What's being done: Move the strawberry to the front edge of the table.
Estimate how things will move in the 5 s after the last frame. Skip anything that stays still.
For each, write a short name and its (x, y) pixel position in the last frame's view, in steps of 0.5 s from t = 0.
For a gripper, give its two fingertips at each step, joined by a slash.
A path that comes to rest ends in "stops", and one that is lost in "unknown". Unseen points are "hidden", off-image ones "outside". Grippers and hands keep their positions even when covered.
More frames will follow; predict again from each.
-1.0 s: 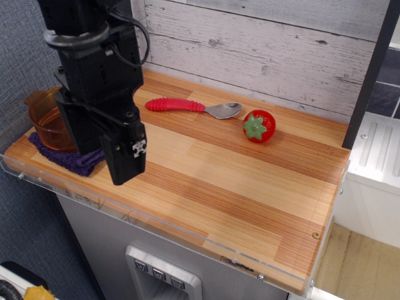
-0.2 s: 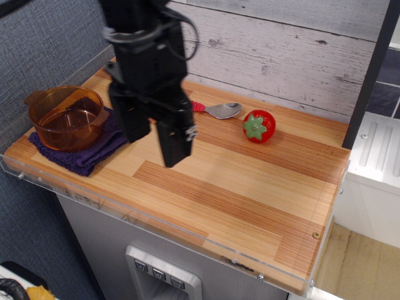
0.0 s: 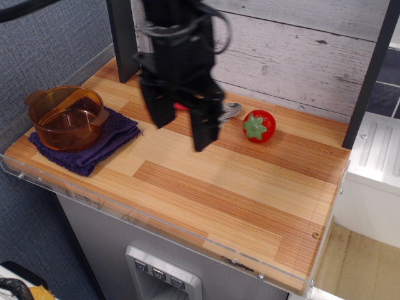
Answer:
red toy strawberry: (259, 126) (259, 126) (259, 126) (260, 127) (263, 128) (264, 128) (244, 128) (185, 148) (126, 168) (120, 181) (118, 186)
black robot gripper: (164, 124)/(205, 147) (196, 112)/(233, 134) (227, 99)/(261, 121) (242, 112)/(274, 135) (245, 123)/(275, 146) (246, 125)/(273, 145) (226, 127)/(255, 146) (166, 150)/(198, 168) (105, 172)/(141, 189) (100, 184)/(135, 200) (94, 189)/(134, 205)

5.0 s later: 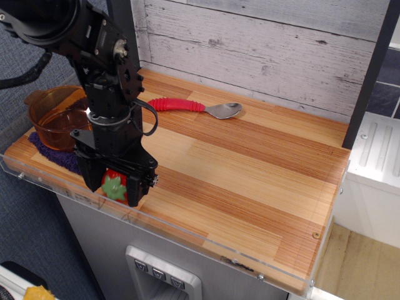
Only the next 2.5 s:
black robot gripper: (94, 189)/(134, 205) (91, 186)/(131, 202) (83, 173)/(125, 190) (94, 158)/(138, 179) (136, 142)/(176, 171) (184, 147)/(218, 180)

